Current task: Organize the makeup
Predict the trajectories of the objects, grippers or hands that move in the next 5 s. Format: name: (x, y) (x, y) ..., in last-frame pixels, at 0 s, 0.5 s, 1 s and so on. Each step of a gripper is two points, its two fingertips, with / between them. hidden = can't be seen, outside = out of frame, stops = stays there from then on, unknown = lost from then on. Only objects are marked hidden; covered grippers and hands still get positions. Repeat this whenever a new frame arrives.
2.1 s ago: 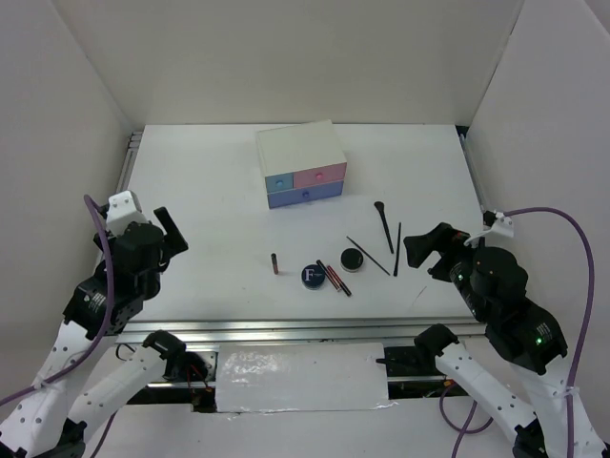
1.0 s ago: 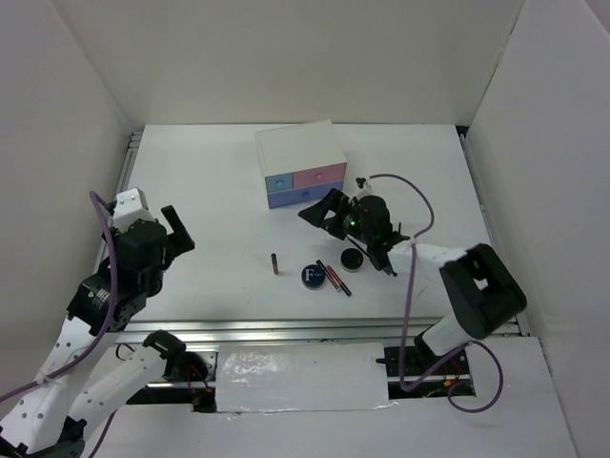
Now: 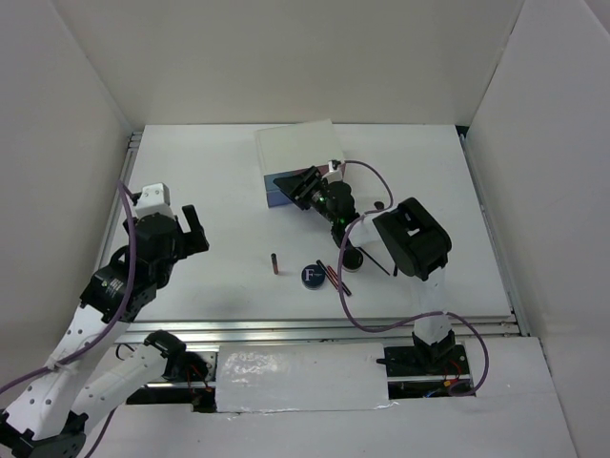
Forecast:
small light blue drawer: (278, 180) (278, 179) (278, 178) (283, 186) (288, 197) stops
right gripper: (274, 180)/(285, 193) (275, 178)/(285, 190) (276, 180)/(280, 185) (284, 194)/(287, 198) (292, 212)/(295, 216) (293, 212)/(302, 224) (295, 222)/(308, 239) (293, 238)/(312, 255) (269, 251)/(303, 250) (254, 259)/(296, 245) (262, 254)/(290, 246)

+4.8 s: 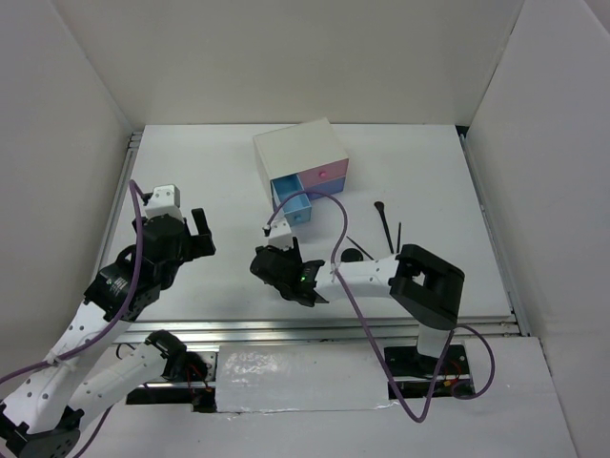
short lipstick with black cap: hidden hidden hidden (282, 183) (291, 199) stops
red lip gloss tube: hidden hidden (338, 281) (338, 281) (338, 281) (338, 281) (338, 281) (338, 281) (340, 281) (340, 280) (329, 264)
right gripper: (259, 252)/(295, 241) (267, 259)/(280, 257) (256, 225)/(266, 225) (277, 183)/(287, 183) (285, 197)/(295, 196) (274, 199)/(303, 195) (317, 221)/(339, 220) (342, 275)/(362, 273) (337, 285)/(355, 282) (336, 283)/(346, 281) (327, 269)/(337, 267)

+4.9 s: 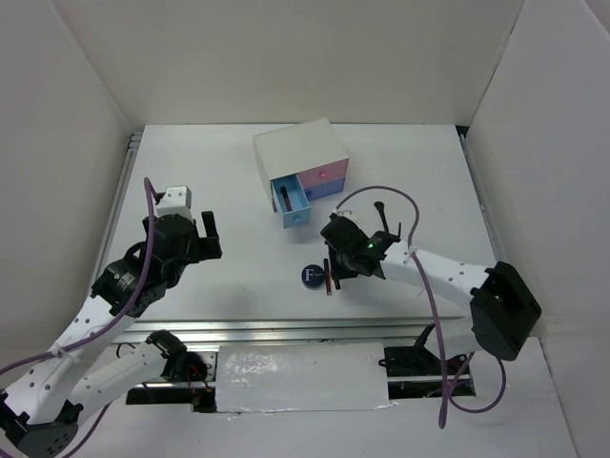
red lip gloss tube: (335, 272) (284, 191) (291, 192) (296, 195) (297, 196) (297, 196) (297, 196) (297, 196) (297, 196) hidden hidden
left gripper: (207, 212)/(152, 209) (207, 212)/(152, 209) (209, 212)/(155, 210) (210, 213)/(156, 210) (212, 213)/(158, 210) (223, 215)/(171, 212) (214, 215)/(160, 213) stops
right gripper: (332, 277)/(342, 275) (285, 204)/(295, 202) (288, 200)/(299, 199) (285, 194)/(305, 193) (322, 220)/(346, 220) (345, 279)/(368, 280) (327, 291)/(345, 290) (323, 286)/(334, 285) (325, 283)/(335, 282) (298, 217)/(308, 216) (295, 207)/(305, 205)

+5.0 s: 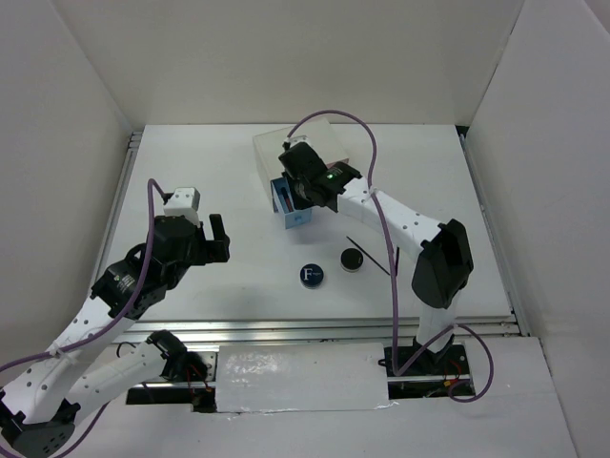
small light blue drawer: (292, 201) (292, 201) (292, 201) (291, 201) (288, 196) (286, 190) (284, 184) stops
left gripper: (214, 215)/(161, 213) (216, 215)/(163, 213) (218, 215)/(165, 213) (220, 216)/(167, 213) (220, 216)/(167, 213) (222, 216)/(169, 213) (226, 216)/(173, 214) stops
right gripper: (295, 207)/(305, 205) (291, 207)/(301, 205) (293, 207)/(309, 204) (316, 233)/(329, 233) (301, 217)/(312, 217) (293, 202)/(303, 203) (292, 190)/(301, 191) (302, 201)/(312, 202) (315, 189)/(329, 195) (317, 179)/(330, 187) (316, 174)/(326, 181)

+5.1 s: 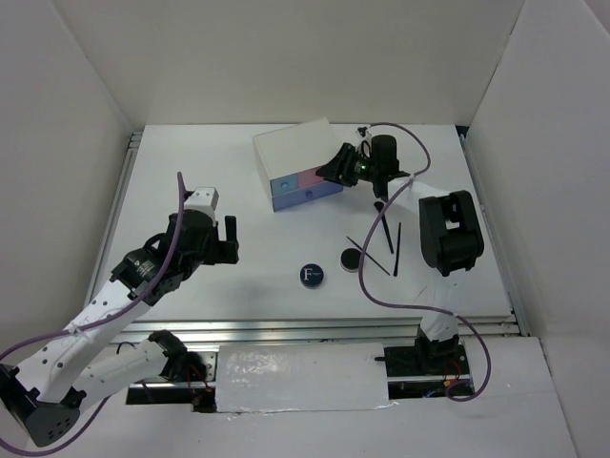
pink drawer: (322, 173) (321, 173) (325, 181) (328, 192) stops
navy round compact marked F: (312, 276) (312, 276) (312, 276) (312, 276) (312, 276) hidden (312, 276) (312, 276) hidden hidden (315, 199)
left gripper: (231, 217)/(176, 215) (231, 217)/(176, 215) (231, 217)/(176, 215) (229, 217)/(175, 215) (264, 227)/(215, 220) (329, 294)/(292, 282) (332, 289)/(295, 276) (327, 275)/(301, 262) (335, 228)/(307, 218) (338, 182)/(309, 176) (336, 193)/(304, 187)
right gripper: (315, 173)/(325, 179) (317, 174)/(321, 178) (325, 193)/(329, 196) (327, 207)/(333, 212) (342, 212)/(361, 226) (373, 235)/(385, 254) (371, 247)/(386, 267) (371, 247)/(386, 268) (371, 244)/(388, 266) stops

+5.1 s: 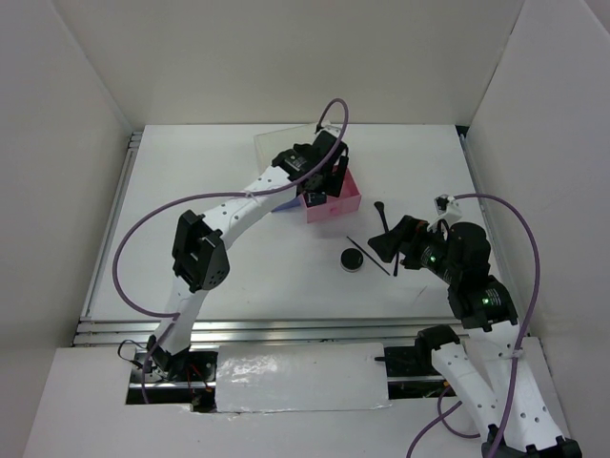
round powder jar with black lid: (352, 260) (352, 260) hidden (352, 260) (350, 260) hidden hidden hidden (322, 177) stops
left gripper: (335, 195)/(303, 189) (351, 218)/(313, 205) (364, 284)/(335, 259) (367, 275)/(337, 254) (363, 270)/(339, 253) (360, 254)/(336, 239) (351, 183)/(326, 174) (338, 193)/(309, 184) (321, 175)/(278, 164) (264, 206)/(212, 197) (228, 226)/(171, 219)
right gripper: (368, 240)/(386, 261) (381, 237)/(395, 261) (417, 232)/(424, 263) (416, 237)/(423, 269) (415, 238)/(421, 270) (414, 237)/(421, 270) (412, 235)/(420, 268) (405, 236)/(413, 266) (376, 239)/(382, 246) (353, 212)/(357, 217) (338, 195)/(342, 199)

